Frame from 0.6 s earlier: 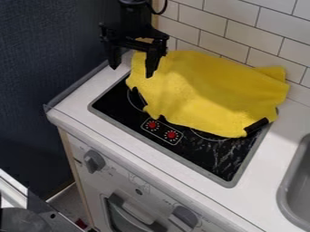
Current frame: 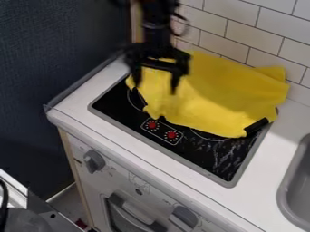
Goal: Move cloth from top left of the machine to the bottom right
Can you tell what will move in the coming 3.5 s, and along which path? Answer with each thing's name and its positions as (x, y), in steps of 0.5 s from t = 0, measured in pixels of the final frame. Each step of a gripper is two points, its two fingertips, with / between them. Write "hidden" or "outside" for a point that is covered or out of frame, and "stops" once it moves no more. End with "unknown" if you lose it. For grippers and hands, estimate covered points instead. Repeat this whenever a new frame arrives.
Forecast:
yellow cloth: (206, 92) (206, 93) (206, 93) (210, 111) (216, 130) (217, 134) stops
black robot gripper: (137, 86)/(173, 94) (165, 99)/(199, 107) (193, 111)/(225, 120) (207, 143)/(244, 153) (224, 168)/(268, 179) (213, 147)/(258, 158) (184, 110)/(227, 120) (162, 80)/(201, 89)

